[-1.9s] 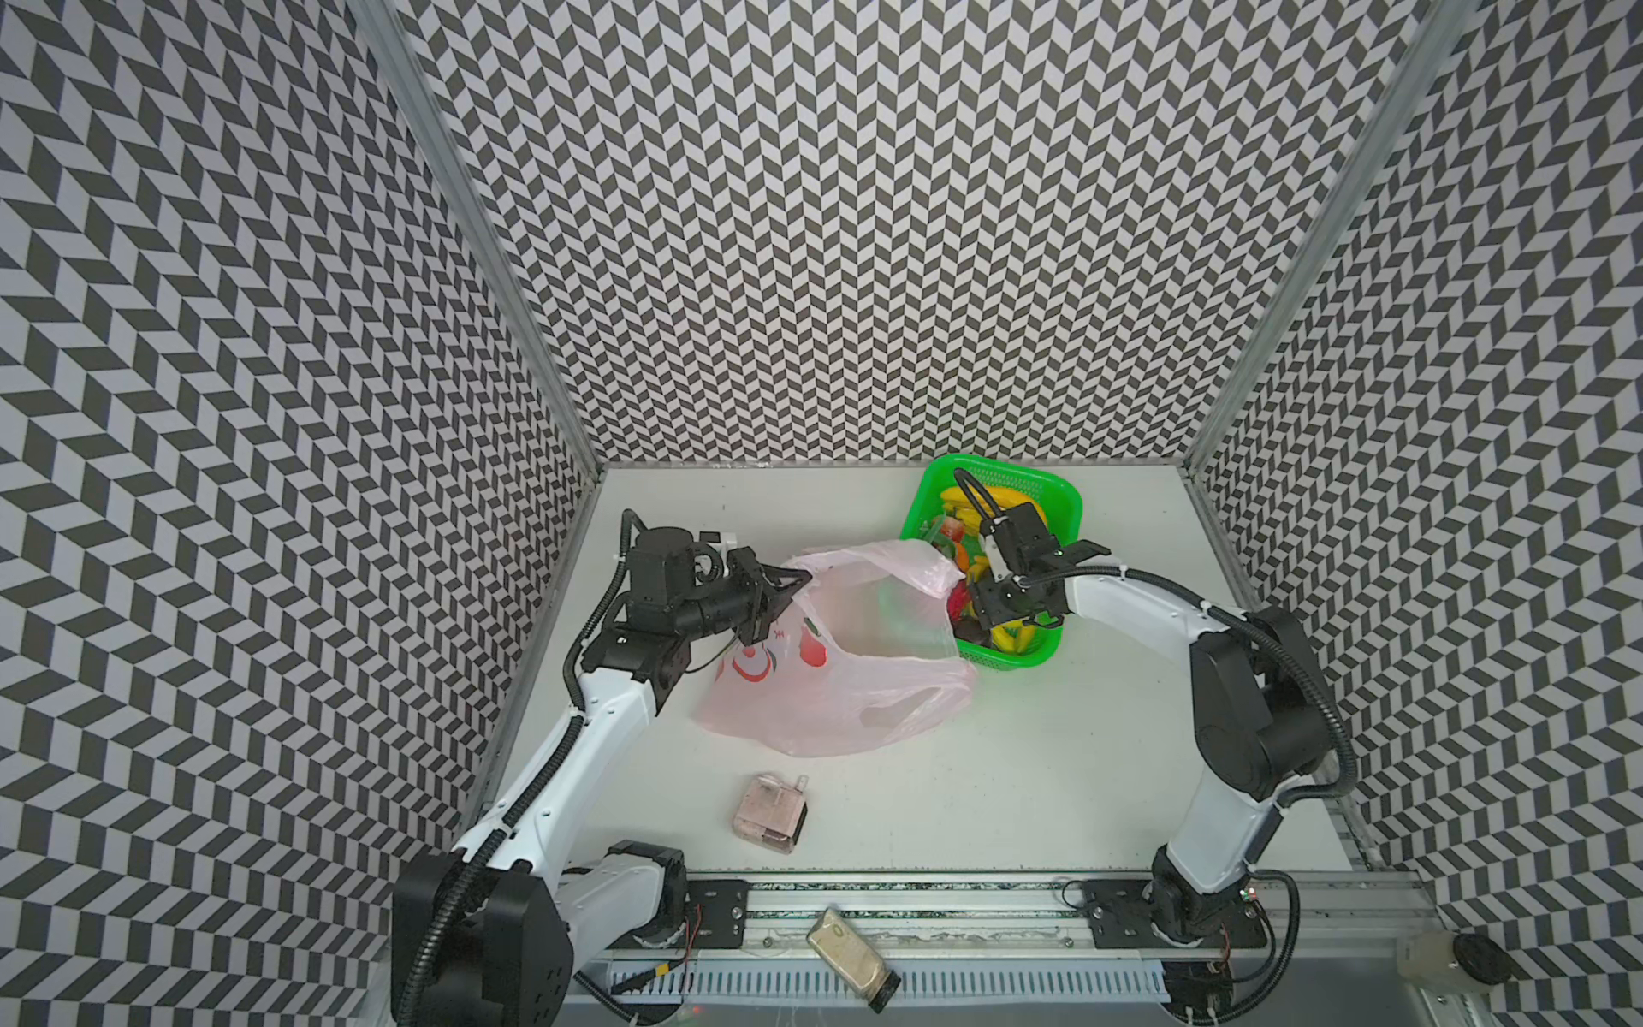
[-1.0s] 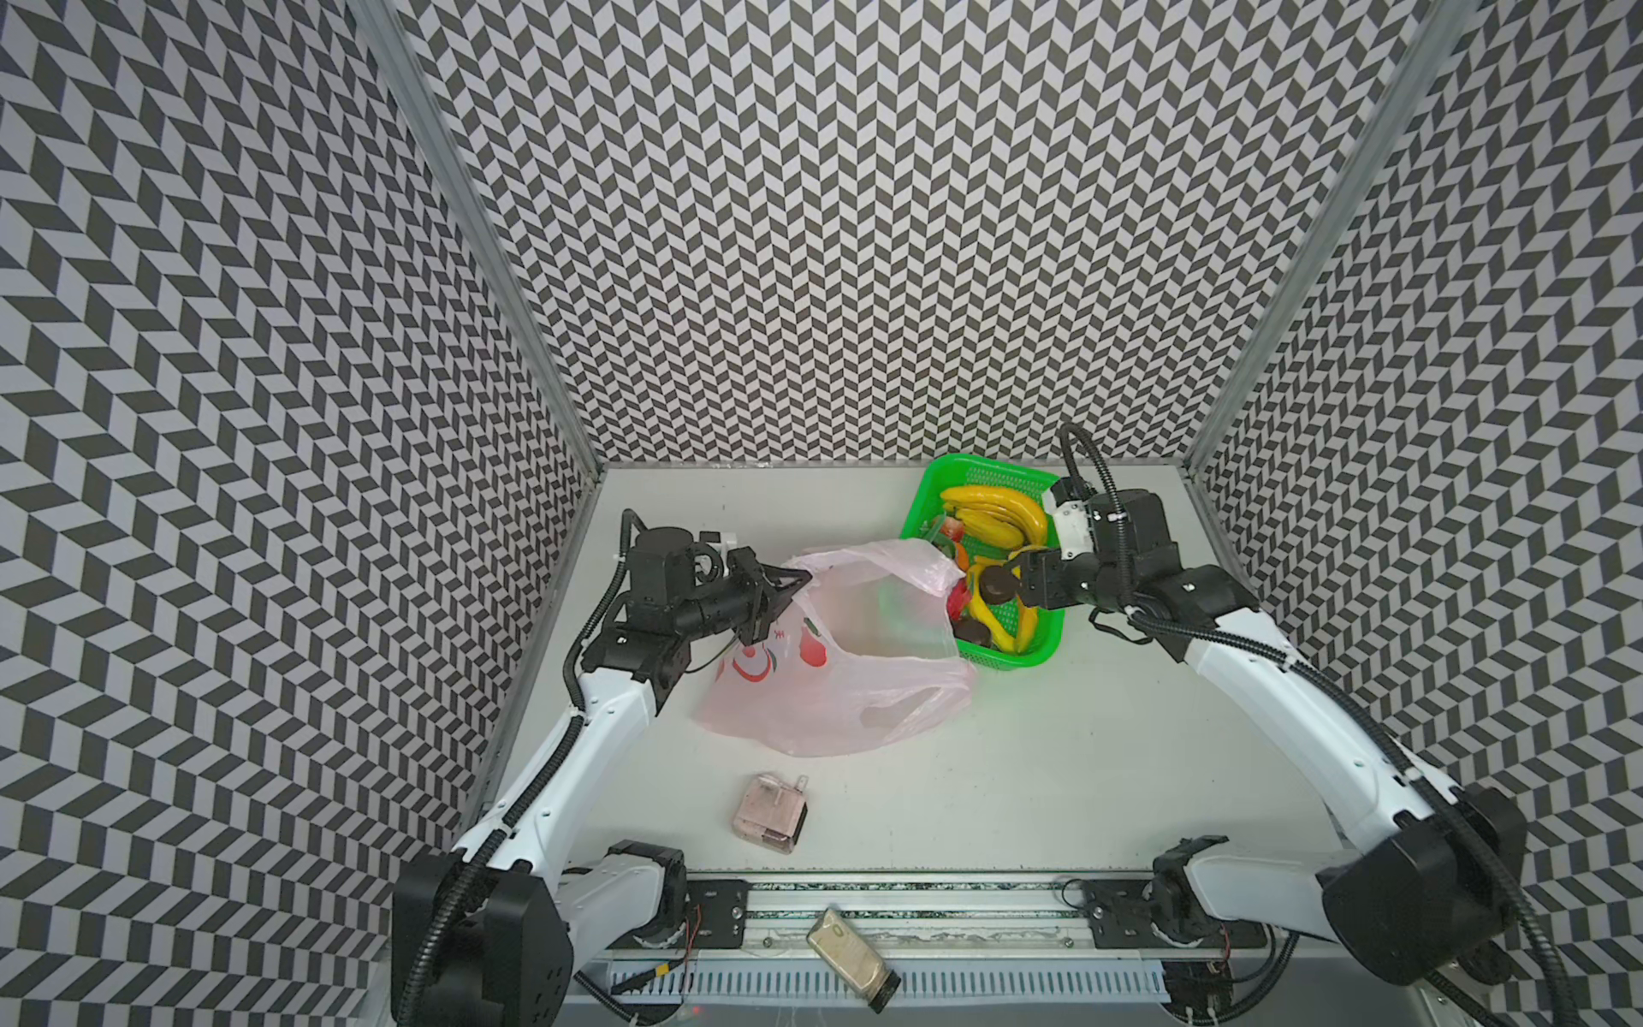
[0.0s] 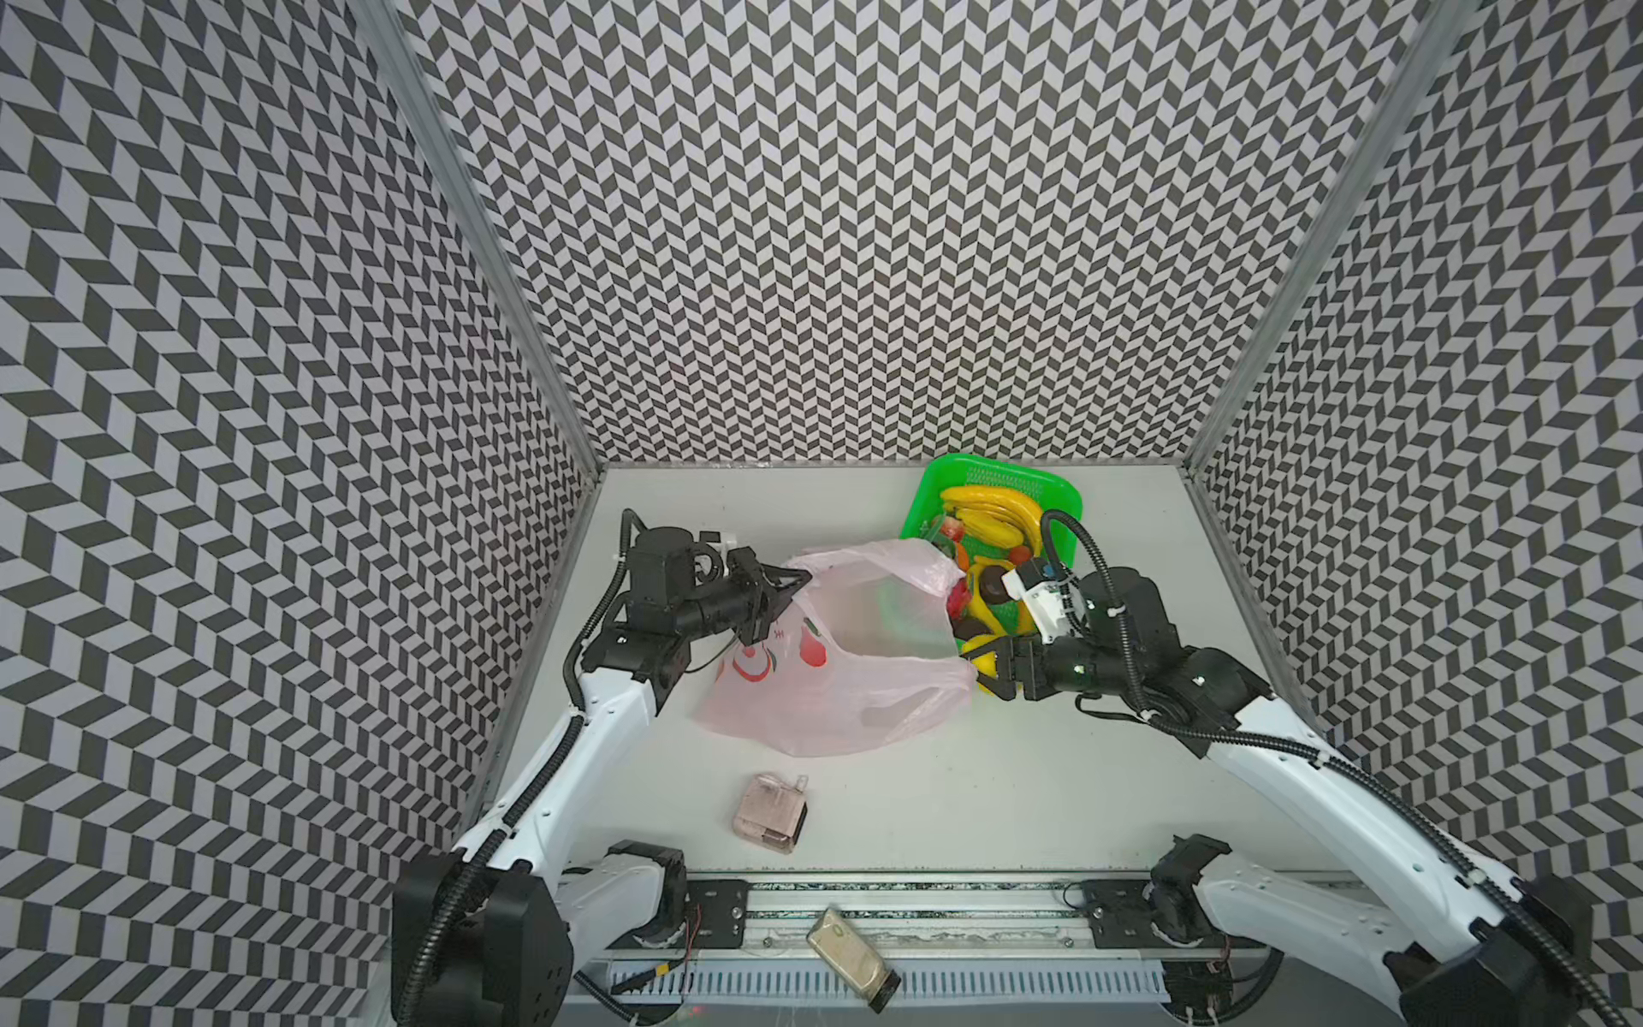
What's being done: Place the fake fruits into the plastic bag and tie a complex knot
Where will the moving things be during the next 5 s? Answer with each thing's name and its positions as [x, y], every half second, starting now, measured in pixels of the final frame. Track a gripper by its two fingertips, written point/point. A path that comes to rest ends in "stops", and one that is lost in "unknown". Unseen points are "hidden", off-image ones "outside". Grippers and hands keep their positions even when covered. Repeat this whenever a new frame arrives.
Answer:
small yellow fruit: [983, 660] [924, 639] [901, 614] [880, 590] [872, 580] [867, 573] hidden hidden hidden hidden hidden
robot's right gripper: [960, 662]/[992, 654] [904, 647]/[933, 640] [869, 616]/[899, 612] [861, 585]/[894, 583] [850, 574]/[884, 573] [846, 571]/[881, 570] [841, 568]/[881, 566] [842, 570]/[882, 567] [858, 578]/[904, 572] [907, 589]/[953, 583] [946, 603]/[996, 601]

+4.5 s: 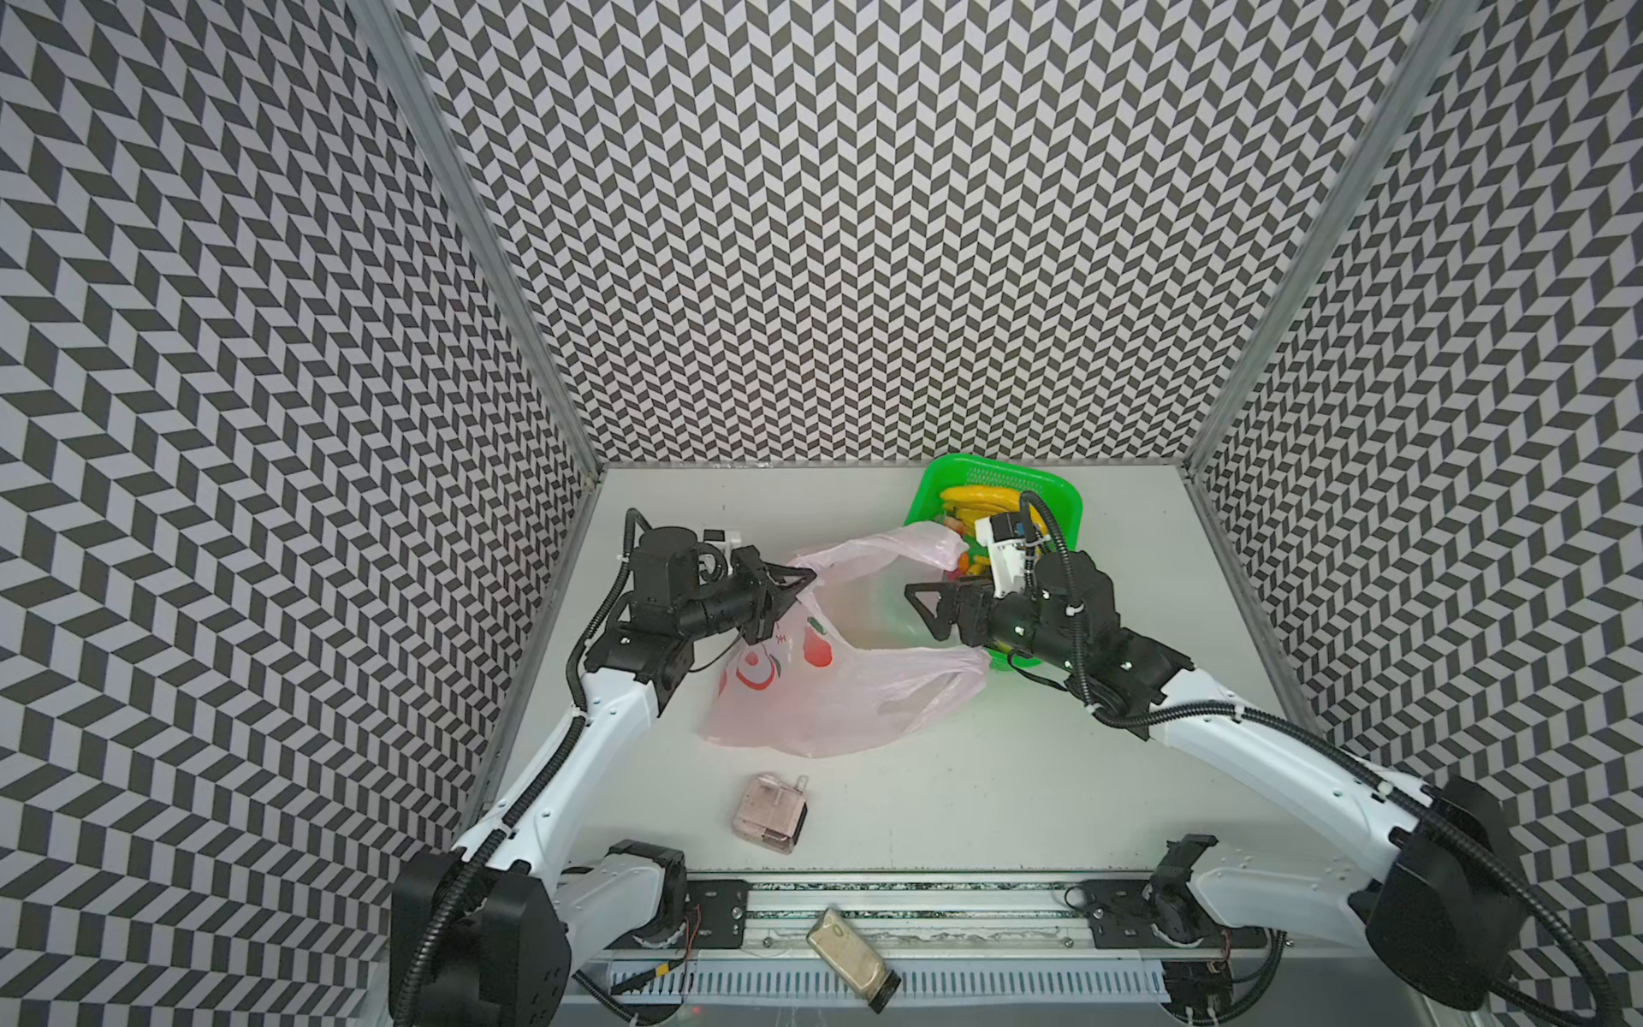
dark brown round fruit: hidden [996, 583] [996, 583] [996, 583] [996, 583] [996, 583] [996, 583] [1002, 585] [1008, 587] [1019, 591] [1029, 594]
robot's right gripper: [907, 589]/[953, 583] [946, 603]/[996, 601] [987, 593]/[1042, 590] [977, 574]/[1036, 573] [982, 586]/[1028, 586] [978, 581]/[1022, 581] [979, 579]/[1017, 579] [983, 576]/[1013, 576] [993, 580]/[1021, 579] [1009, 574]/[1036, 577] [1020, 580]/[1041, 587]

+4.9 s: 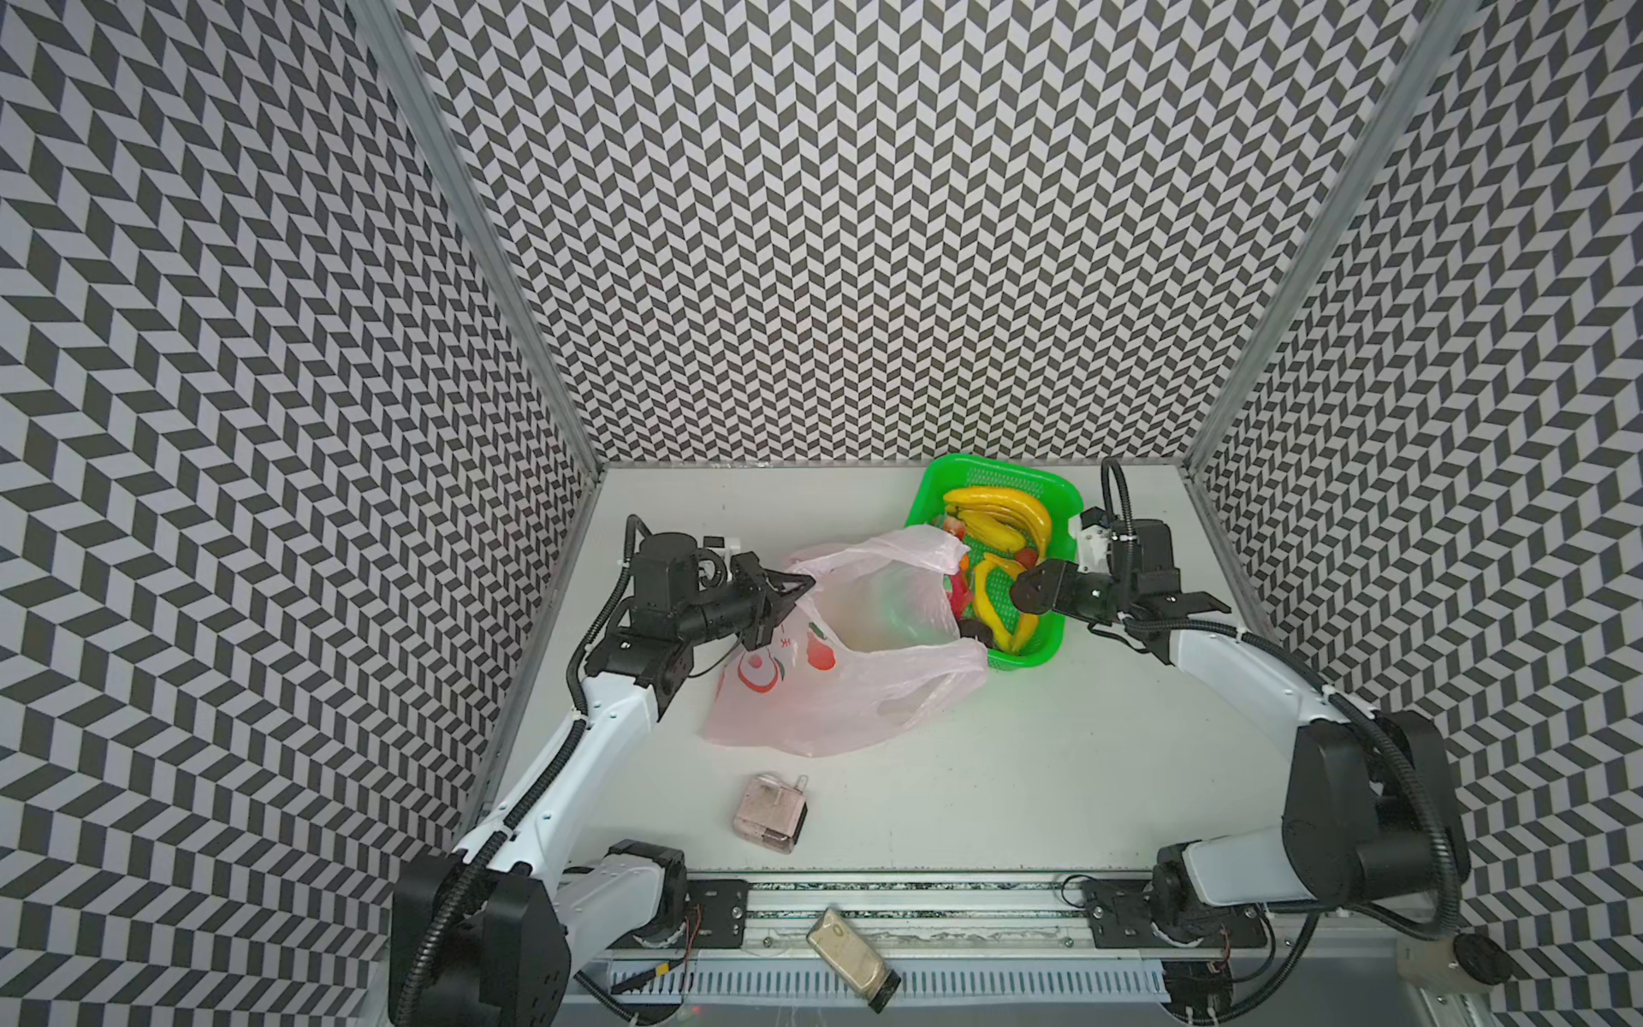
dark brown round fruit: [1030, 593] [1027, 600] [991, 611] [946, 624] hidden hidden hidden hidden hidden hidden hidden
robot's right gripper: [1019, 578]/[1041, 586] [1023, 589]/[1041, 596] [1011, 580]/[1024, 589] [950, 613]/[959, 619] [888, 614]/[900, 619] [877, 607]/[899, 615] [888, 604]/[910, 609] [958, 609]/[990, 609] [977, 579]/[1025, 582] [935, 582]/[985, 584] [920, 585]/[967, 592]

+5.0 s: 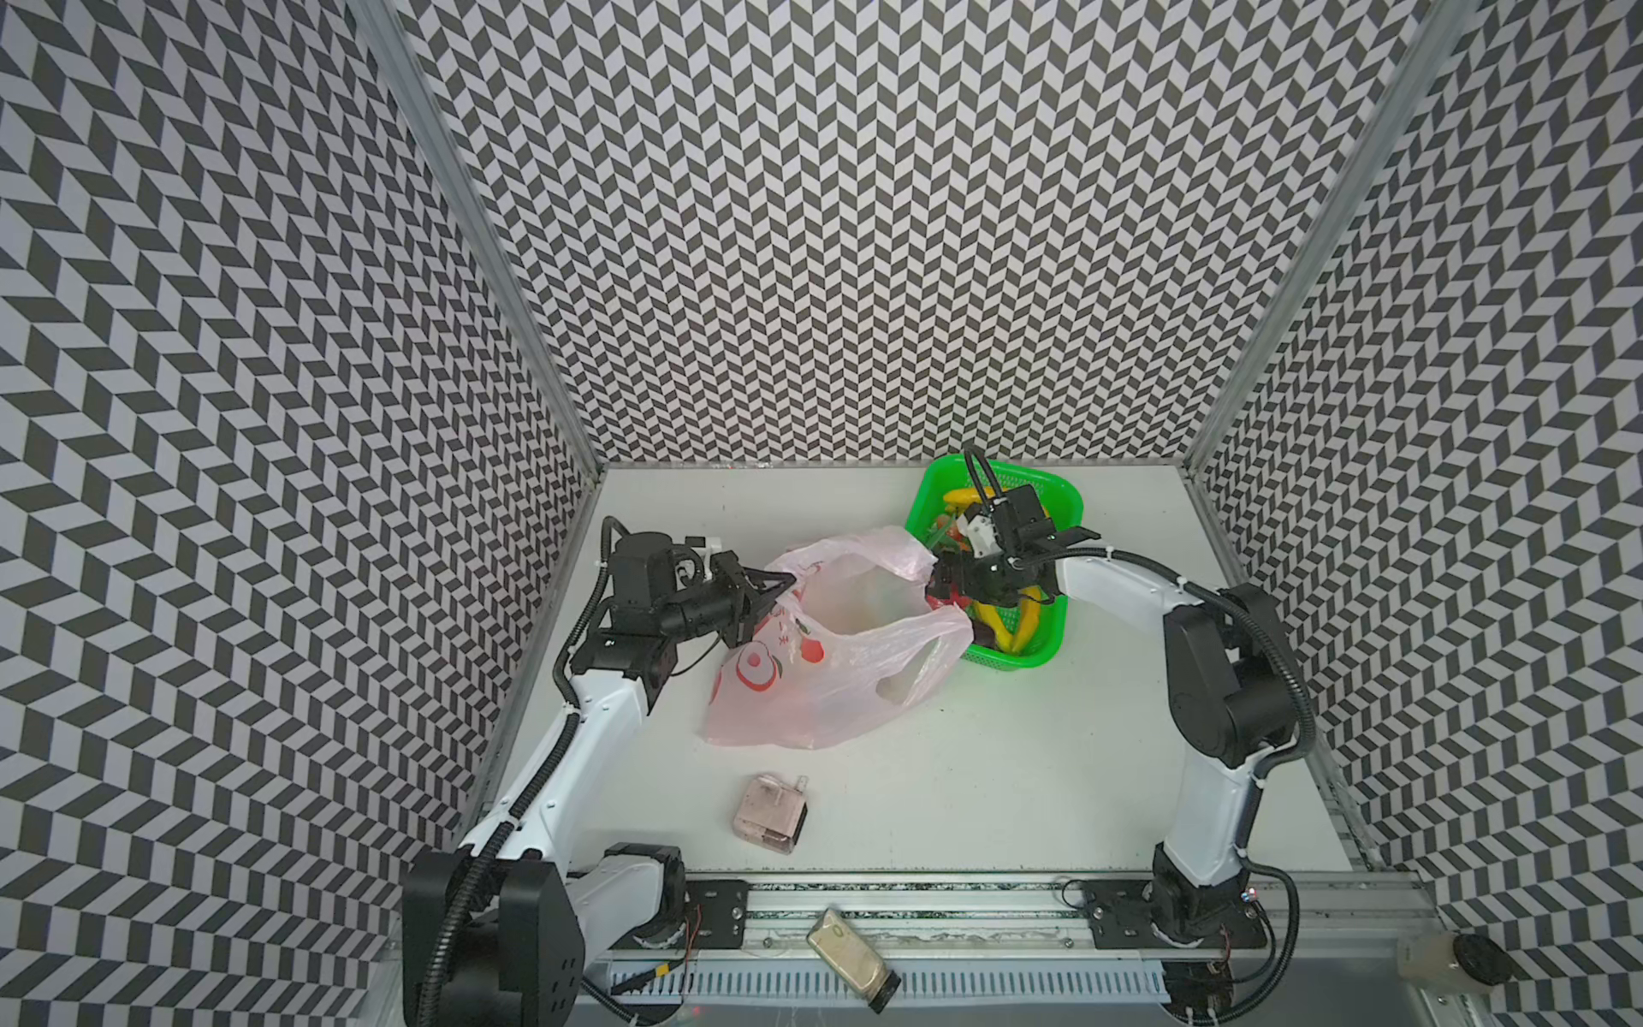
red and green dragon fruit: [947, 588] [942, 584] [950, 577] [987, 569] [1009, 573] [1026, 590] [995, 616] [951, 644] [936, 660] [929, 673] [922, 686]
robot's right gripper: [920, 585]/[967, 592] [908, 579]/[951, 586] [941, 580]/[973, 591] [980, 565]/[1012, 578] [1030, 568]/[1052, 587] [1038, 586]/[1055, 600] [998, 643]/[1013, 647] [954, 669]/[971, 664] [945, 676]/[964, 667] [944, 687]/[966, 675] [925, 706]/[948, 689]

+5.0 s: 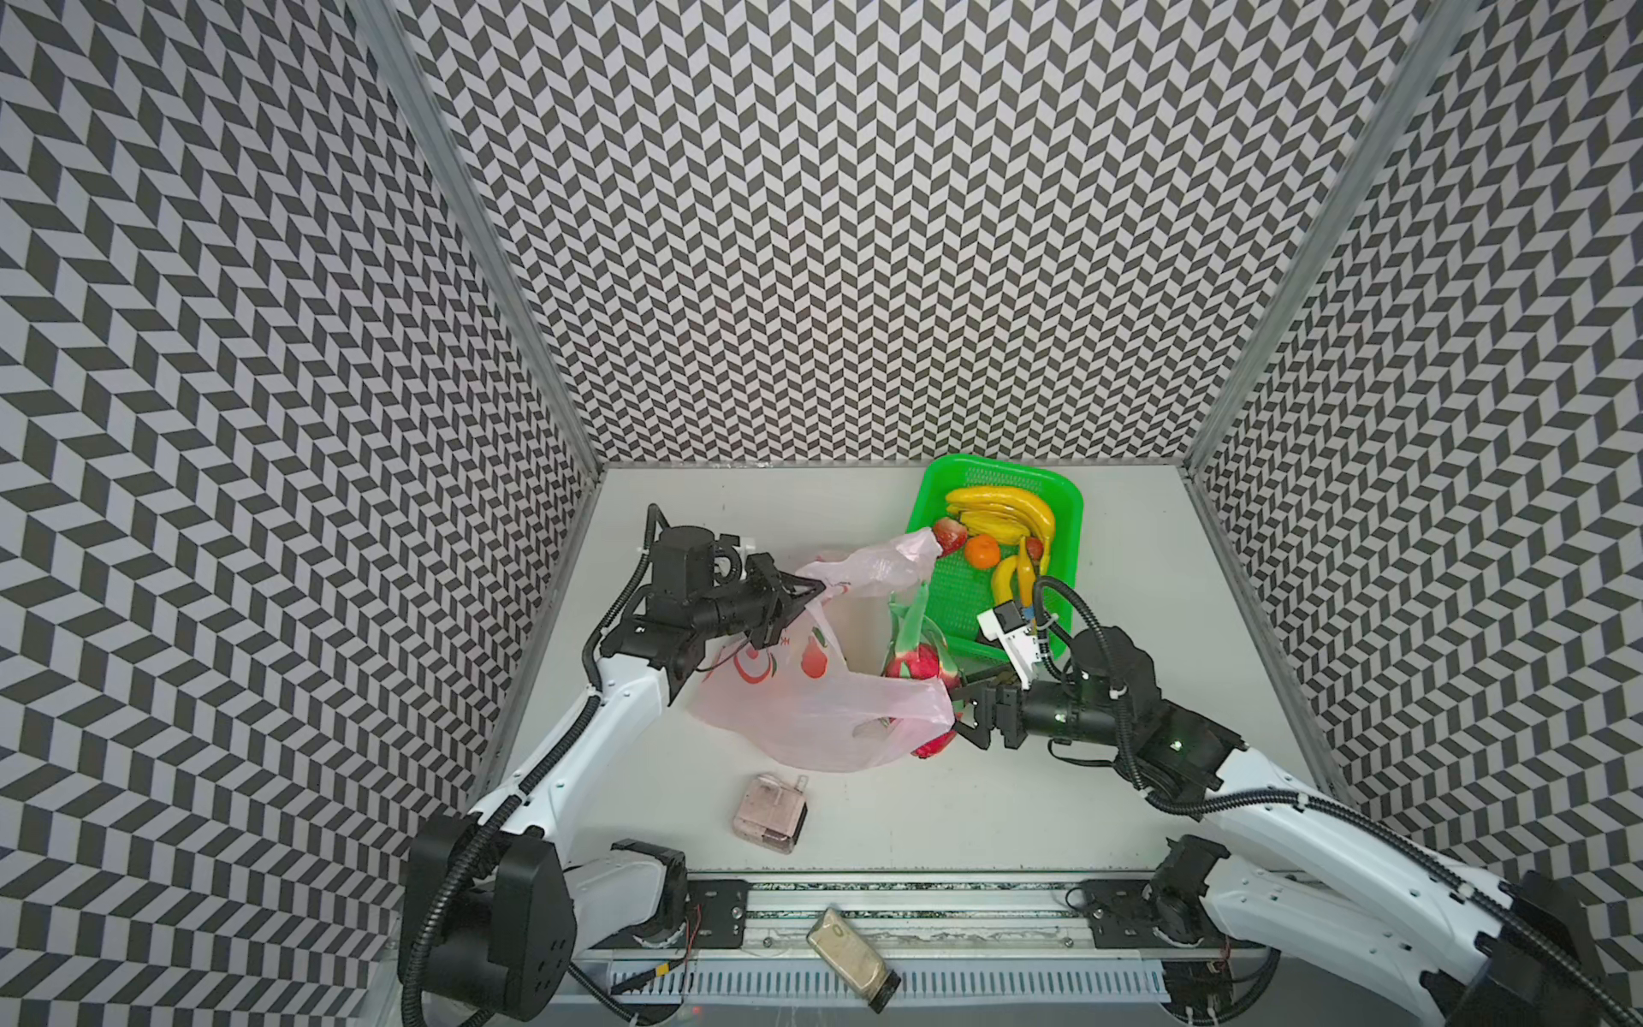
red and green dragon fruit: [922, 686] [911, 658] [901, 631] [891, 603] [903, 639] [914, 674] [916, 688] stops
robot's right gripper: [925, 706]/[948, 689] [906, 705]/[931, 688] [895, 647]/[926, 640] [892, 616]/[923, 607] [865, 644]/[897, 636] [855, 640]/[894, 628] [888, 646]/[925, 632] [967, 646]/[1004, 611] [959, 644]/[984, 581] [948, 638]/[953, 577] [929, 630]/[928, 594]

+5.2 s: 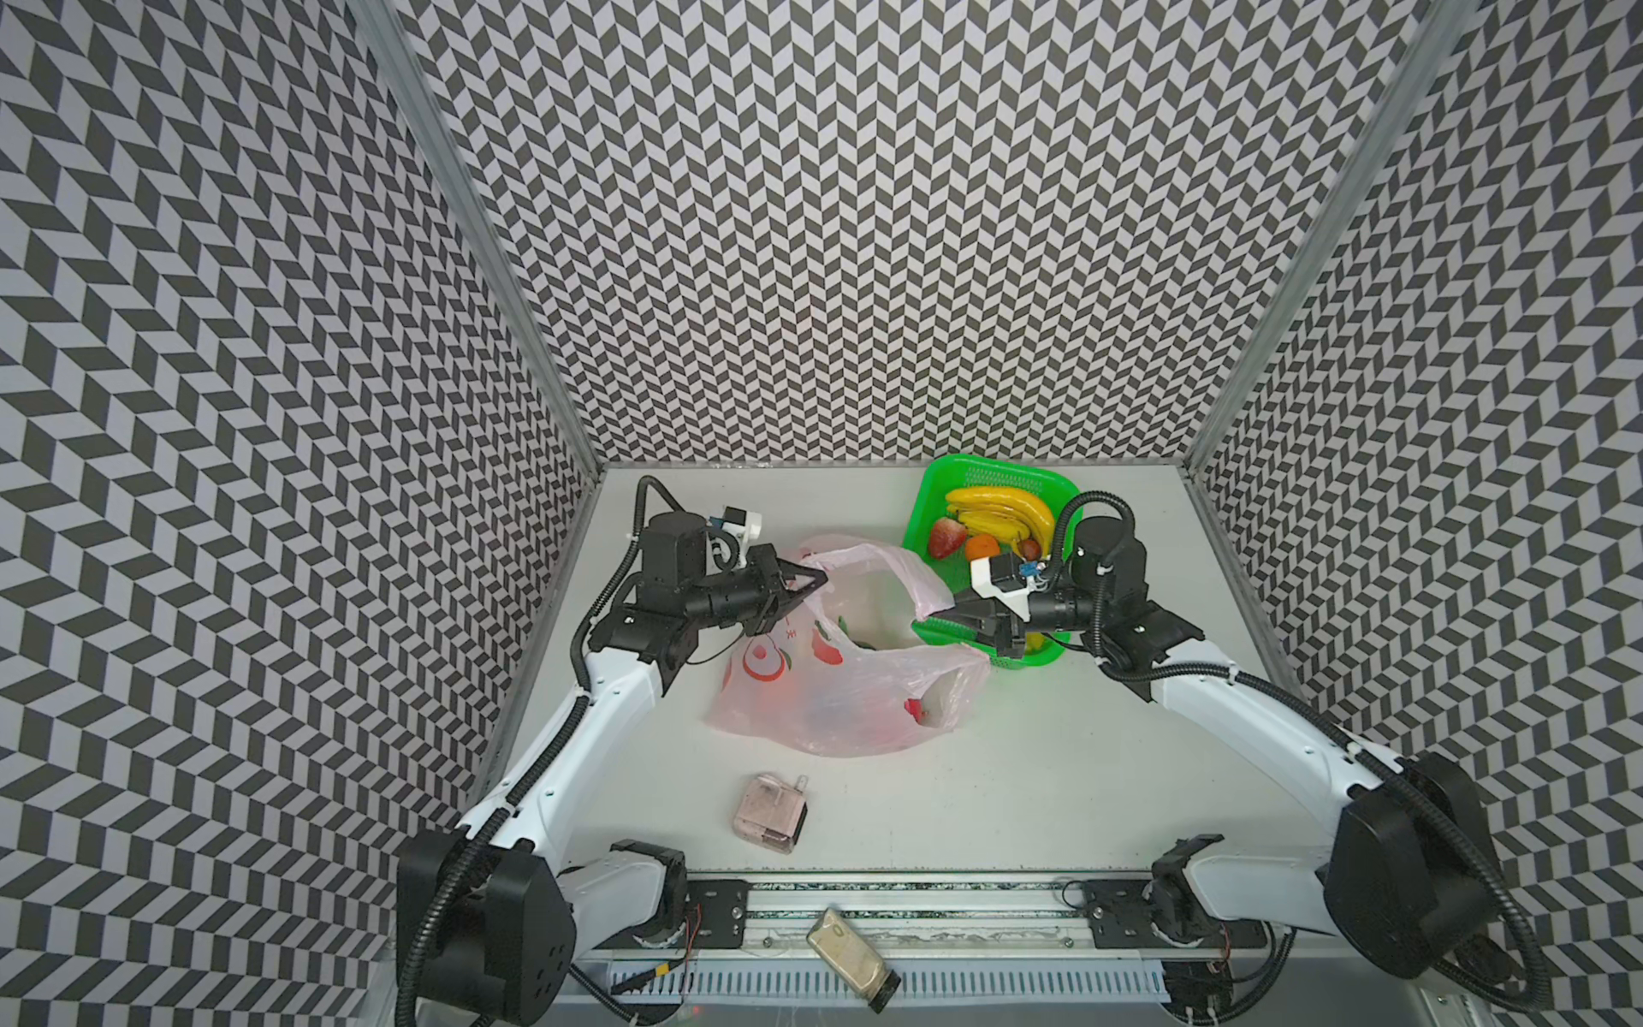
pink plastic bag: [845, 652] [851, 647] [856, 642] [860, 639] [856, 639] [853, 639] [854, 629] [838, 607] [866, 601] [912, 621] [914, 619]
green plastic basket: [996, 562] [996, 562] [996, 562] [996, 562] [996, 562] [996, 562] [996, 562] [1005, 565] [1023, 572] stops
red and green dragon fruit: [911, 691] hidden hidden hidden hidden hidden hidden [798, 660] [850, 672] [914, 690] [916, 686]
small yellow banana pair: [1017, 603] [1017, 603] [1017, 603] [1017, 603] [1017, 603] [1017, 603] [1017, 603] [1027, 606] [1049, 610] stops
dark purple fruit: [994, 634] [994, 634] [994, 634] hidden [994, 634] [994, 634] [994, 634] [1006, 639] [1034, 646] stops
robot's left gripper: [825, 577]/[826, 577] [778, 565]/[799, 548] [860, 590]/[899, 622] [959, 654]/[1013, 711] [971, 669]/[1030, 729] [961, 664]/[1003, 705] [956, 662]/[957, 663] [788, 525]/[789, 525] [772, 467]/[773, 467] [813, 501]/[814, 502] [832, 517]/[833, 518]
robot's right gripper: [928, 611]/[928, 608] [936, 588]/[936, 585] [960, 565]/[961, 563] [958, 571]/[959, 569] [958, 571]/[959, 570] [958, 572]/[959, 570] [957, 571]/[957, 569] [972, 525]/[972, 523] [1021, 488]/[1021, 486] [1067, 486]/[1068, 485] [1066, 494]/[1088, 472]

